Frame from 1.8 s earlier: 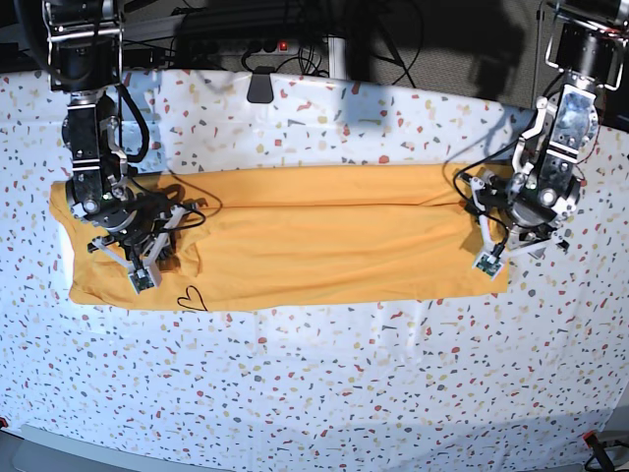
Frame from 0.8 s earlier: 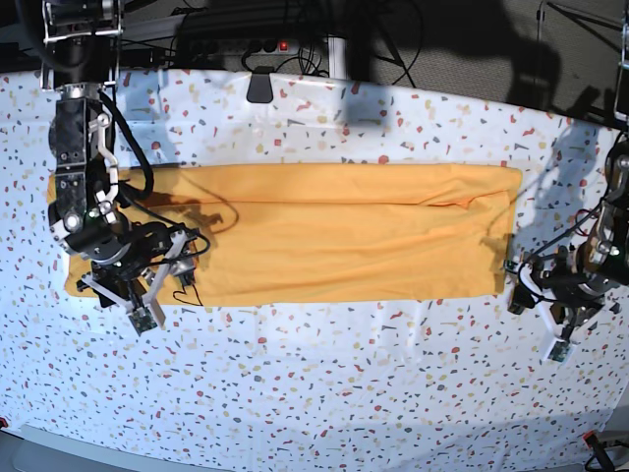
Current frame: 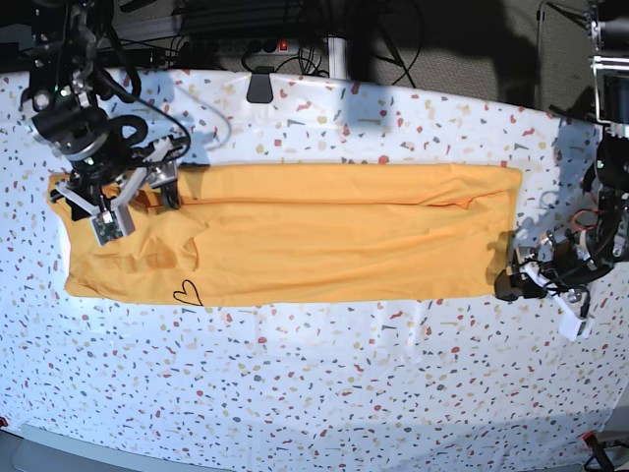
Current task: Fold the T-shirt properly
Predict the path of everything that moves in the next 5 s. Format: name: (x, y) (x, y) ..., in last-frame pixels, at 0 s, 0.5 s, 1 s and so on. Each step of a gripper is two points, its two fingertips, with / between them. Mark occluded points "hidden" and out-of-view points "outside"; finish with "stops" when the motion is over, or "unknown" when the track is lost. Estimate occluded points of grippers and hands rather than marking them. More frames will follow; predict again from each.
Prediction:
yellow T-shirt with black lettering: (287, 234) (287, 234) (287, 234) (283, 235) (275, 236) (268, 238) (233, 239) (222, 239) (214, 238) stops
robot's left gripper: (521, 291)/(496, 292) (525, 238)/(503, 241) (492, 230)/(475, 234) (485, 232)/(475, 233) (477, 240)/(475, 240) (437, 267)/(434, 266) (344, 276)/(341, 275) (300, 254)/(297, 253) (251, 249)/(247, 247) (253, 250)/(249, 249) (250, 268)/(233, 263)
robot's right gripper: (189, 213)/(148, 236) (190, 152)/(146, 177) stops

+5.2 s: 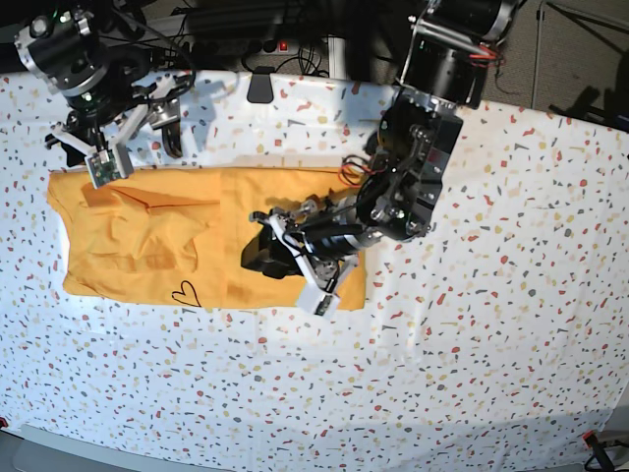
yellow T-shirt with black lettering: (212, 238) (212, 238) (214, 237) (222, 238) (234, 240) (246, 242) (249, 242) (249, 243) (252, 243) (287, 247) (330, 252)
robot's left gripper: (261, 265)/(244, 256) (310, 308)/(293, 296) (322, 241)/(306, 230) (375, 249)/(359, 238) stops
robot's right gripper: (186, 163)/(140, 187) (81, 255)/(41, 254) (59, 270)/(34, 263) (55, 270)/(33, 261) (115, 269)/(93, 259) (135, 262)/(115, 252) (100, 262)/(76, 254) (146, 268)/(127, 257) (143, 256)/(141, 255) (233, 318)/(231, 317) (365, 313)/(364, 313)

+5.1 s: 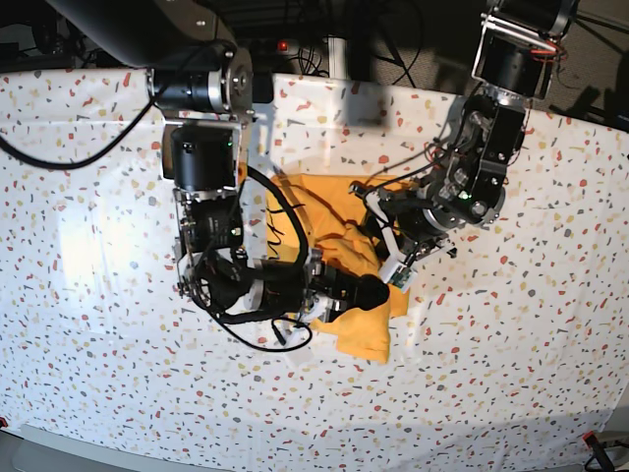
yellow T-shirt with black lettering: (339, 253) (347, 252) (347, 251) (350, 249) (356, 248) (358, 248) stops
robot's left gripper: (379, 247)/(363, 237) (390, 268)/(373, 257) (465, 316)/(447, 305) (501, 319)/(482, 311) (499, 319)/(480, 311) (501, 317)/(481, 309) (520, 327)/(502, 318) (535, 328)/(517, 319) (521, 325)/(501, 320) (441, 295)/(421, 291) (417, 248)/(394, 239)
robot's right gripper: (375, 311)/(373, 311) (376, 306)/(374, 306) (376, 306)/(374, 306) (409, 297)/(393, 298) (426, 321)/(418, 320) (335, 386)/(314, 386) (364, 289)/(342, 293) (466, 218)/(450, 232) (403, 350)/(379, 360) (342, 355)/(316, 359) (318, 324)/(297, 330)

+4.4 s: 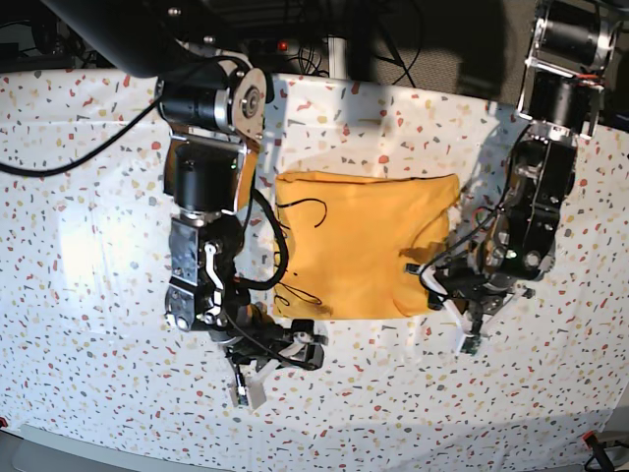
yellow T-shirt with black lettering: (363, 247) (362, 248) (362, 249) (362, 250) (355, 253) (353, 255) (353, 255) (358, 250) (360, 240) (352, 226) (346, 217)
robot's left gripper: (452, 306)/(432, 302) (418, 268)/(395, 259) (406, 199)/(386, 193) (408, 216)/(390, 209) (416, 246)/(399, 238) (413, 252)/(397, 242) (404, 289)/(386, 276) (379, 245)/(361, 237) (383, 238)/(365, 231) (383, 238)/(365, 230) (392, 234)/(374, 226)
robot's right gripper: (337, 370)/(311, 373) (315, 326)/(294, 332) (335, 303)/(315, 312) (325, 275)/(306, 282) (327, 208)/(309, 219) (329, 254)/(308, 271) (331, 315)/(311, 327) (326, 281)/(308, 291) (307, 234)/(288, 245) (314, 163)/(294, 177) (300, 176)/(280, 191)

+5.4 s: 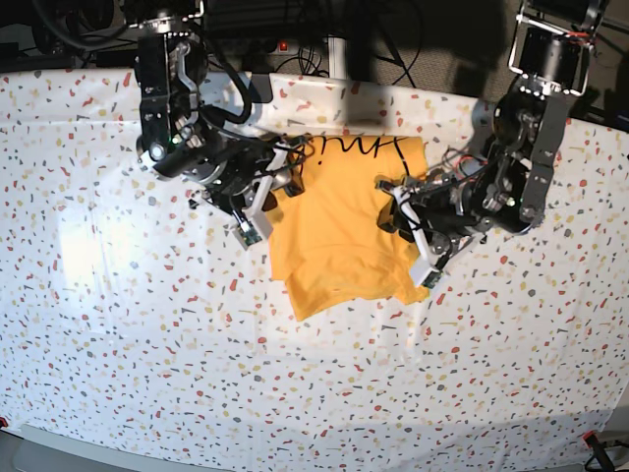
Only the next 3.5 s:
robot's left gripper: (399, 233)/(381, 225) (449, 297)/(429, 292) (540, 230)/(522, 225) (564, 113)/(545, 104) outside outside (481, 8)/(466, 6) (481, 9)/(466, 7)
robot's right gripper: (306, 198)/(285, 213) (298, 230)/(275, 248) (204, 226)/(179, 236) (160, 89)/(134, 103) outside outside (217, 2)/(200, 8) (218, 6)/(201, 11)

